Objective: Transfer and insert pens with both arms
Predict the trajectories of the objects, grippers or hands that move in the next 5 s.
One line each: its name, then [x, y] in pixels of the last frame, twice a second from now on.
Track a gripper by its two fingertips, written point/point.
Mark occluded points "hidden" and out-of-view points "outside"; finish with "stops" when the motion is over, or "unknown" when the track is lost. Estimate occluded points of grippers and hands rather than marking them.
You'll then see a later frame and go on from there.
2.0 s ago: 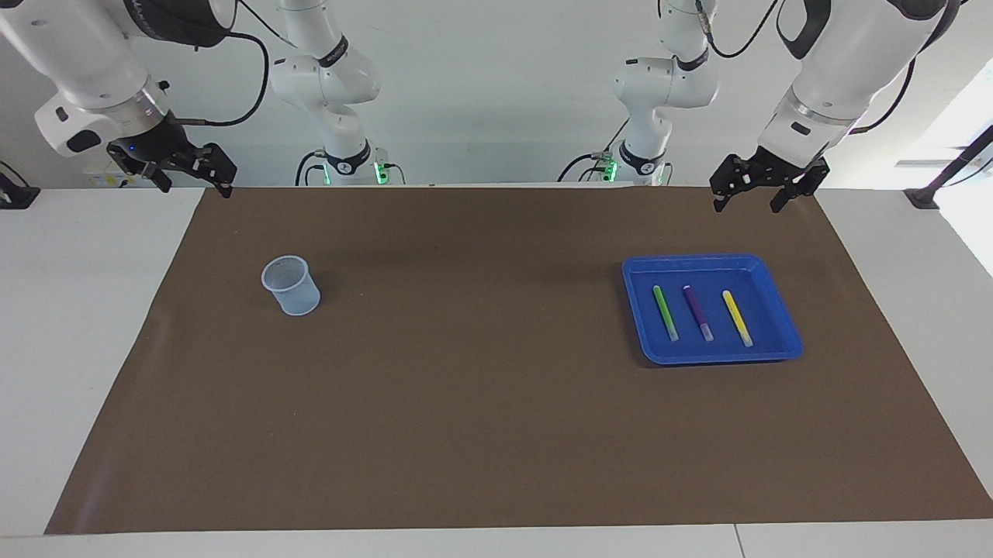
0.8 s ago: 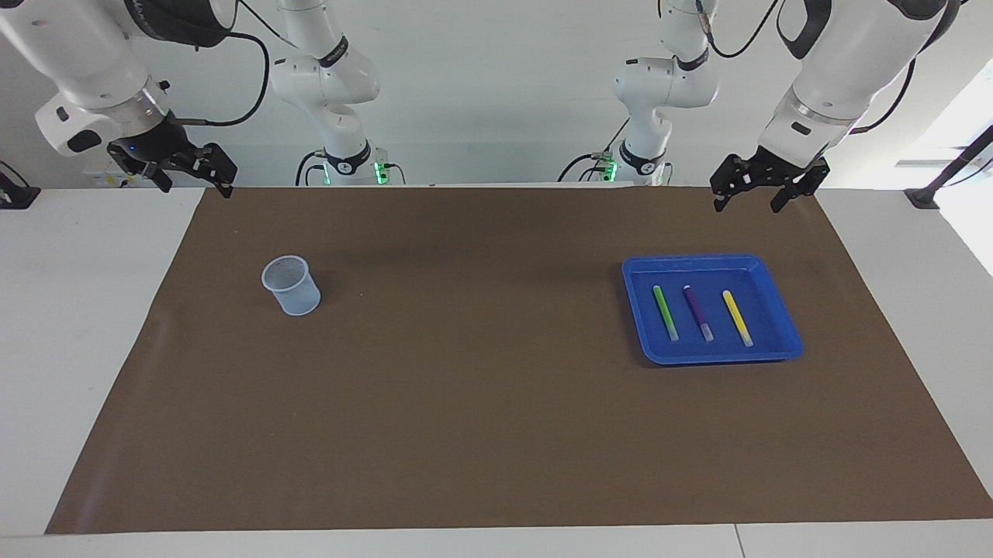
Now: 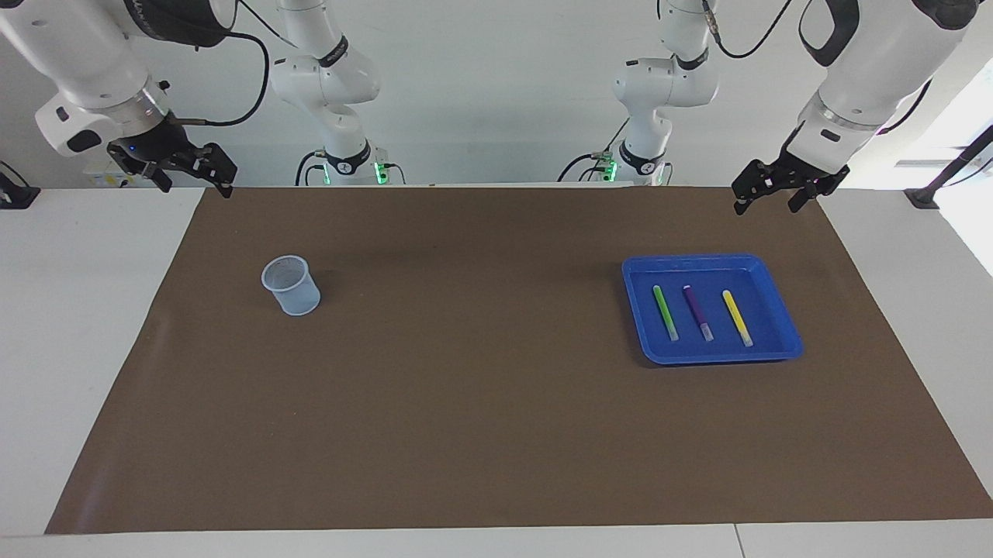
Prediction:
robot's left gripper: [746, 212]/[795, 209] [738, 255]/[781, 253] [726, 296]/[765, 294] [723, 314]/[759, 312] [725, 318]/[752, 316] [729, 323]/[752, 322] [734, 326]/[747, 325] [738, 327]/[745, 326] [741, 326]/[749, 326] [749, 319]/[756, 318] [721, 300]/[728, 297]

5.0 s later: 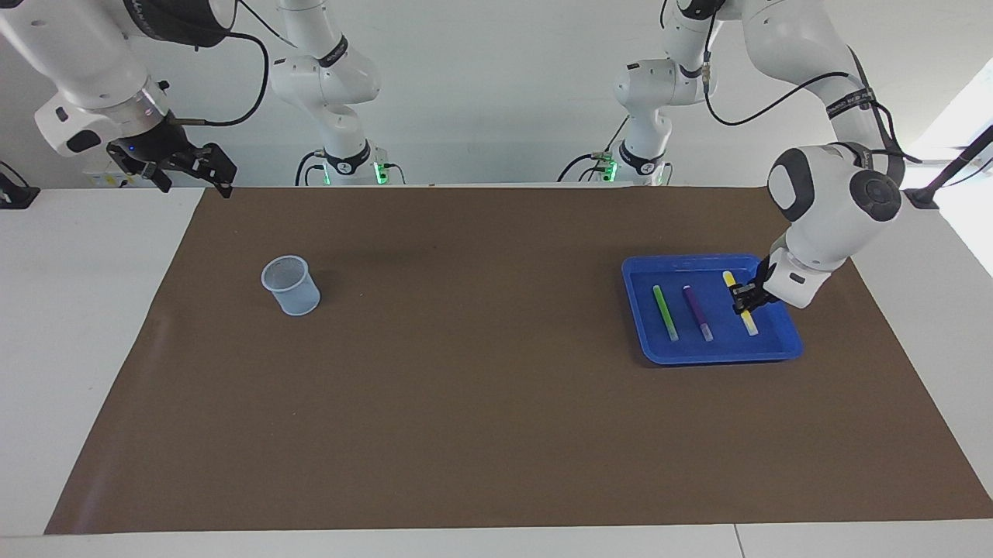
yellow pen: [740, 302] [660, 249] [587, 217] [517, 198] [478, 191] [467, 191] [466, 191] [464, 191] [463, 192] [462, 192] [452, 194]
robot's left gripper: [720, 299]/[726, 296] [667, 255]/[671, 251] [585, 224]/[587, 218] [515, 207]/[515, 200] [482, 200]/[482, 192] [469, 199]/[469, 192] [466, 199]/[465, 192] [466, 201]/[465, 194] [466, 202]/[465, 194] [465, 201]/[464, 193] [469, 210]/[464, 180]
robot's right gripper: [169, 187]/[226, 192] [169, 187]/[226, 192] [169, 187]/[226, 192] [206, 185]/[262, 185] [321, 178]/[365, 162] [396, 187]/[434, 171] [424, 190]/[460, 178] [431, 189]/[460, 180] [439, 188]/[461, 181] [450, 185]/[457, 182] [439, 188]/[447, 186]

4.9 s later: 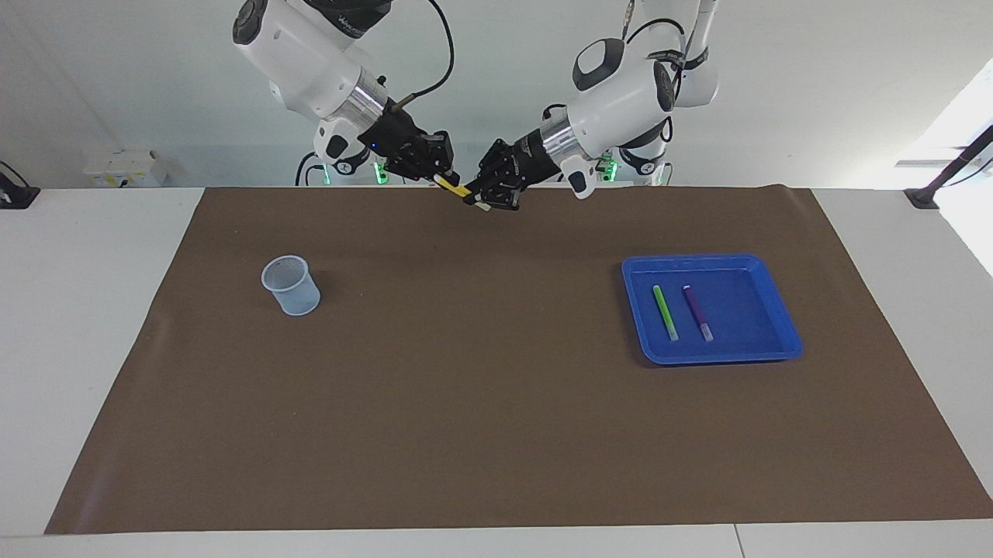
yellow pen: [462, 192] [420, 198] [307, 224] [277, 247] [276, 254] [278, 266] [284, 281] [290, 291] stops
robot's left gripper: [466, 209]/[463, 186] [485, 222]/[476, 180] [561, 255]/[553, 216] [642, 269]/[645, 237] [696, 281]/[719, 261] [699, 304]/[739, 301] [688, 311]/[726, 313] [685, 317]/[717, 320] [692, 321]/[708, 322] [697, 322]/[704, 322] [711, 312]/[719, 312]
robot's right gripper: [448, 185]/[455, 183] [379, 198]/[388, 195] [275, 219]/[285, 217] [269, 243]/[278, 240] [266, 254]/[275, 251] [266, 258]/[275, 256] [265, 265]/[279, 261] [260, 263]/[299, 250] [321, 232]/[365, 216] [350, 224]/[390, 204] [367, 218]/[406, 199]

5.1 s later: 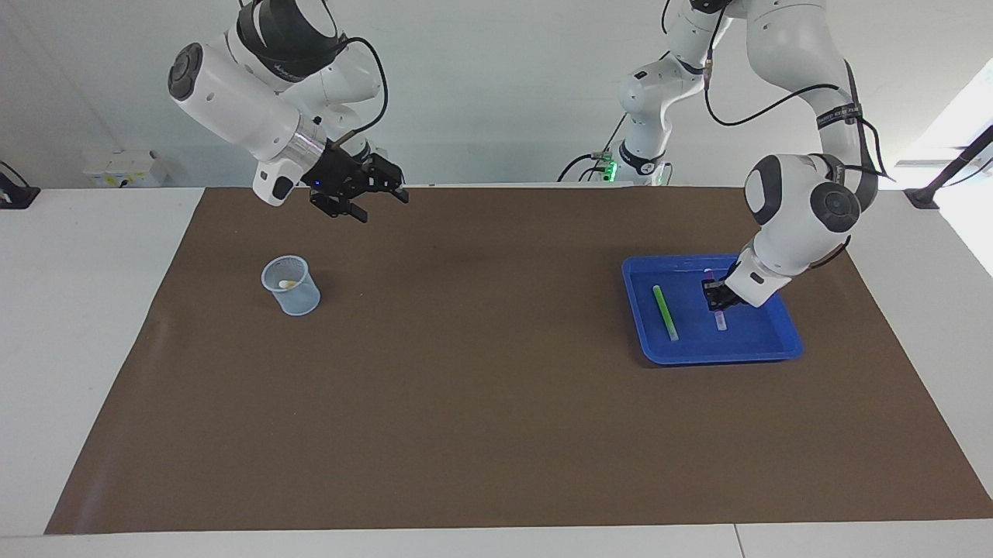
purple pen: [715, 299] [652, 260] [599, 244] [512, 223] [491, 217] [480, 211] [478, 209] [478, 209] [478, 209] [452, 206] [417, 201]
robot's left gripper: [712, 308]/[720, 308] [651, 270]/[657, 267] [570, 244]/[571, 237] [509, 233]/[508, 226] [491, 223]/[490, 216] [483, 218]/[482, 211] [483, 218]/[482, 211] [483, 218]/[482, 211] [483, 218]/[482, 211] [482, 218]/[481, 211] [508, 231]/[502, 196]
robot's right gripper: [368, 217]/[406, 199] [376, 213]/[412, 197] [400, 215]/[434, 198] [425, 220]/[458, 205] [449, 217]/[482, 203] [459, 213]/[494, 198] [455, 213]/[491, 198] [459, 210]/[485, 199] [462, 210]/[477, 204] [467, 207]/[475, 204] [429, 204]/[438, 202]

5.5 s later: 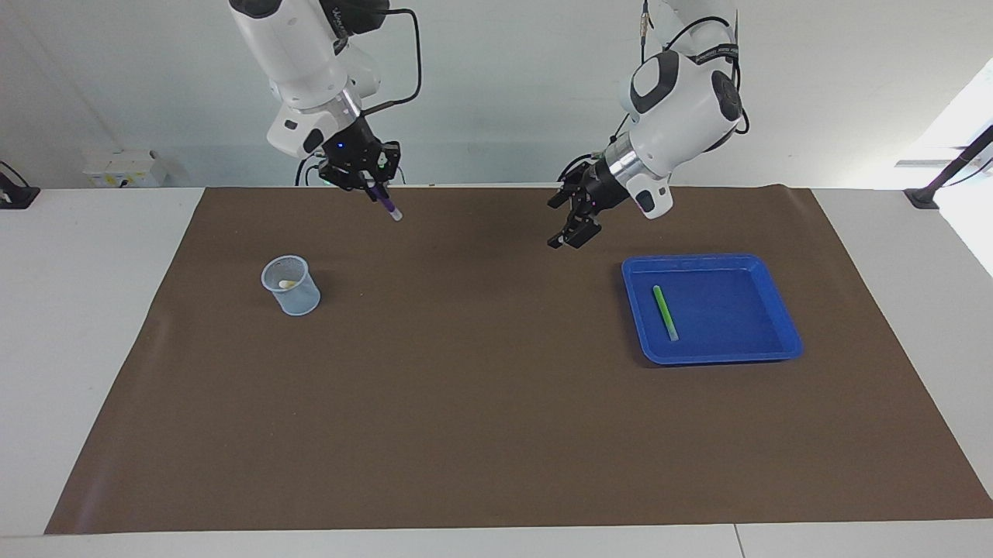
purple pen: [382, 197] [296, 238] [275, 255] [281, 265] [291, 288] [296, 294] stops
green pen: [666, 313] [666, 313] [666, 313] [666, 313] [666, 313] [666, 313] [666, 313] [668, 313] [669, 313] [679, 291] [640, 264]
robot's left gripper: [572, 247]/[578, 214] [628, 262]/[655, 242] [650, 297]/[689, 292] [651, 311]/[688, 313] [651, 314]/[680, 316] [653, 314]/[678, 316] [660, 316]/[681, 317] [663, 317]/[675, 317] [666, 317]/[674, 317] [678, 297]/[686, 296] [610, 256]/[615, 251]
robot's right gripper: [323, 207]/[333, 204] [277, 237]/[287, 233] [266, 252]/[275, 249] [271, 263]/[280, 260] [270, 264]/[289, 257] [279, 260]/[324, 240] [354, 241]/[394, 223] [376, 229]/[416, 213] [395, 221]/[430, 206] [422, 212]/[457, 197] [428, 217]/[459, 203]

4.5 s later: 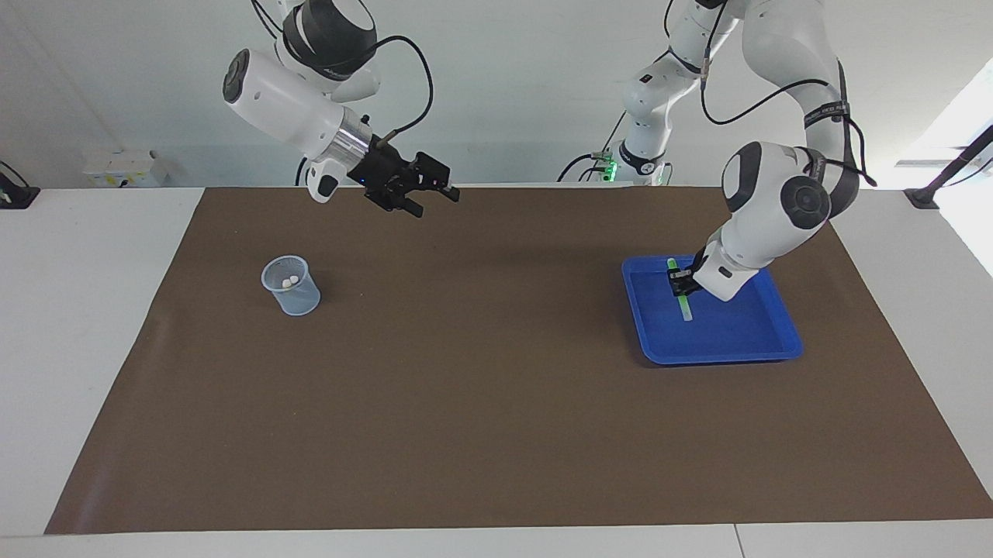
green pen: [680, 290] [637, 262] [533, 231] [508, 225] [500, 223] [500, 223] [498, 223] [498, 223] [451, 217] [356, 209] [273, 220]
robot's left gripper: [677, 294]/[684, 293] [603, 254]/[608, 248] [533, 238]/[533, 229] [503, 232]/[503, 223] [503, 232]/[503, 224] [503, 232]/[502, 224] [501, 231]/[501, 223] [502, 232]/[502, 224] [502, 241]/[500, 213] [517, 251]/[513, 210] [521, 252]/[515, 213]
robot's right gripper: [423, 212]/[457, 197] [429, 217]/[460, 203] [444, 211]/[474, 201] [472, 207]/[505, 194] [471, 212]/[501, 200] [483, 212]/[491, 209] [478, 216]/[491, 211] [478, 219]/[485, 216] [437, 211]/[445, 209] [314, 212]/[323, 208] [264, 227]/[274, 223]

